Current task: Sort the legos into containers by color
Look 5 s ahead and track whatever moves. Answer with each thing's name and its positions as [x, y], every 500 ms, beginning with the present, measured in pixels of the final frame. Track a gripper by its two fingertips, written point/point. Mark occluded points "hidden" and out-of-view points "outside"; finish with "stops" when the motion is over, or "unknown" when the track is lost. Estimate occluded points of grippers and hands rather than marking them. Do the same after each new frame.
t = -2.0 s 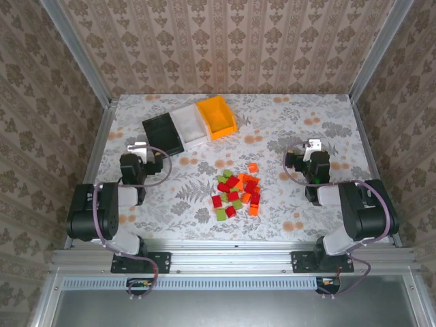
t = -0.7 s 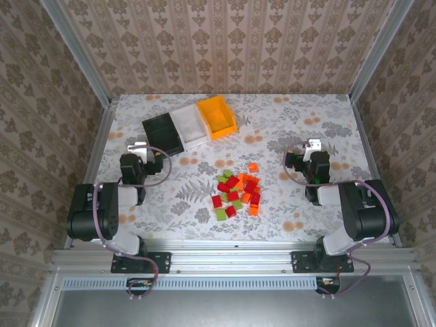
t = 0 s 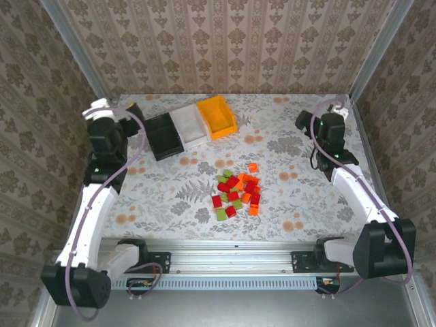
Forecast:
black bin: [163, 136] [163, 136] [163, 136] [163, 136] [170, 136] [200, 134] [205, 136] stops
white bin: [190, 126] [190, 126] [190, 126] [190, 126] [196, 127] [230, 132] [235, 136] stops
yellow bin: [217, 117] [217, 117] [217, 117] [217, 117] [223, 119] [260, 131] [265, 136] stops
robot's left gripper: [104, 118]/[131, 107] [114, 148]/[130, 135] [130, 144]/[143, 136] [142, 138]/[151, 133] [154, 139]/[156, 138] [186, 133]/[188, 133] [189, 136]/[195, 136] [176, 125]/[199, 123] [179, 139]/[201, 135] [184, 137]/[204, 132] [186, 136]/[205, 131]
robot's right gripper: [305, 115]/[327, 127] [264, 155]/[282, 157] [261, 159]/[277, 160] [261, 158]/[277, 159] [262, 158]/[278, 159] [262, 157]/[278, 158] [260, 159]/[277, 160] [250, 164]/[268, 163] [248, 167]/[261, 166] [248, 167]/[256, 166] [251, 163]/[259, 162]

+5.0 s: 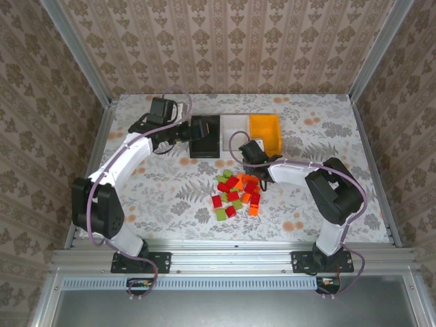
red lego brick: [250, 187] [250, 187] [250, 187] [250, 187] hidden hidden hidden hidden [236, 142] hidden hidden
robot's left gripper: [186, 136]/[205, 131] [207, 149]/[222, 140] [209, 150]/[224, 140] [205, 151]/[221, 141] [204, 151]/[220, 141] [204, 152]/[221, 142] [204, 152]/[221, 142] [198, 150]/[214, 138] [187, 146]/[202, 133] stops
robot's right gripper: [251, 163]/[259, 162] [271, 124]/[279, 125] [262, 131]/[276, 130] [243, 171]/[262, 170] [244, 185]/[261, 185] [245, 184]/[256, 185] [244, 181]/[252, 182] [240, 158]/[248, 158] [231, 136]/[240, 136] [228, 143]/[238, 141] [217, 214]/[229, 210]

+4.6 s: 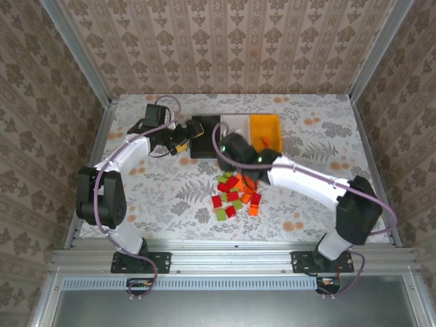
green lego brick: [221, 215] hidden hidden hidden hidden hidden hidden hidden [202, 144] stops
robot's left gripper: [187, 146]/[202, 133] [184, 144]/[199, 131] [184, 143]/[199, 130] [184, 144]/[199, 130] [179, 142]/[193, 128] [164, 139]/[177, 123] [168, 139]/[181, 124] [207, 156]/[221, 145] [200, 156]/[214, 143] stops
robot's right gripper: [223, 158]/[233, 155] [217, 218]/[229, 215] [213, 220]/[226, 217] [212, 213]/[220, 211] [212, 183]/[220, 181] [205, 139]/[212, 137] [199, 139]/[210, 134] [233, 164]/[245, 161] [229, 184]/[244, 177] [225, 183]/[237, 177] [225, 182]/[236, 177]

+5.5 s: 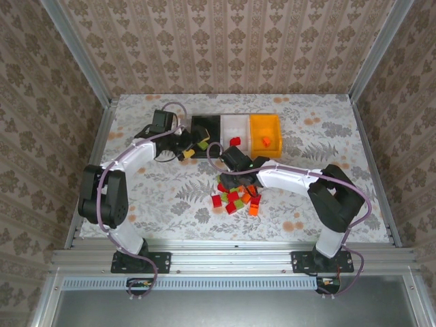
robot's left gripper: [194, 151]/[208, 138] [195, 152]/[208, 138] [193, 151]/[207, 138] [191, 150]/[204, 136] [191, 149]/[204, 135] [191, 149]/[204, 135] [191, 149]/[204, 135] [196, 150]/[209, 136] [193, 146]/[205, 131] [205, 149]/[218, 137] [218, 160]/[232, 149]
robot's right gripper: [226, 180]/[236, 175] [225, 178]/[235, 174] [223, 181]/[237, 174] [223, 182]/[238, 174] [223, 184]/[238, 176] [226, 184]/[237, 177] [226, 181]/[236, 175] [226, 141]/[237, 137] [228, 134]/[241, 130] [241, 151]/[255, 147] [249, 195]/[265, 193]

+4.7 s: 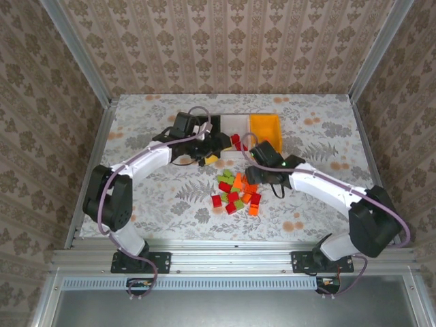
red lego brick: [255, 198] hidden hidden hidden hidden hidden [231, 146] stops
robot's left gripper: [217, 158]/[232, 147] [218, 160]/[233, 149] [218, 161]/[233, 150] [218, 161]/[233, 150] [205, 152]/[218, 139] [182, 141]/[193, 125] [208, 151]/[221, 138] [205, 150]/[218, 137] [205, 150]/[218, 137] [205, 151]/[218, 137] [210, 155]/[223, 142]
robot's right gripper: [251, 175]/[267, 172] [250, 198]/[264, 198] [251, 195]/[262, 196] [257, 198]/[267, 197] [250, 165]/[257, 164] [231, 141]/[243, 138] [245, 170]/[257, 167] [247, 211]/[264, 207] [253, 211]/[264, 210] [257, 175]/[265, 174] [260, 134]/[268, 135]

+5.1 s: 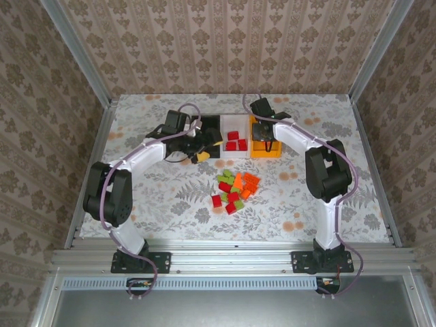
long orange lego brick: [251, 178] [251, 178] hidden hidden hidden [261, 147] stops
robot's left gripper: [210, 155]/[223, 142] [204, 150]/[216, 137] [202, 149]/[215, 135] [203, 149]/[215, 135] [198, 147]/[210, 133] [192, 145]/[203, 129] [199, 149]/[211, 135] stops
robot's right gripper: [258, 135]/[268, 135] [248, 147]/[259, 146] [244, 177]/[255, 175] [254, 177]/[261, 176] [260, 150]/[266, 149] [263, 130]/[269, 130] [254, 135]/[265, 134] [232, 177]/[245, 176] [234, 173]/[242, 173] [235, 175]/[247, 175] [240, 179]/[246, 178]

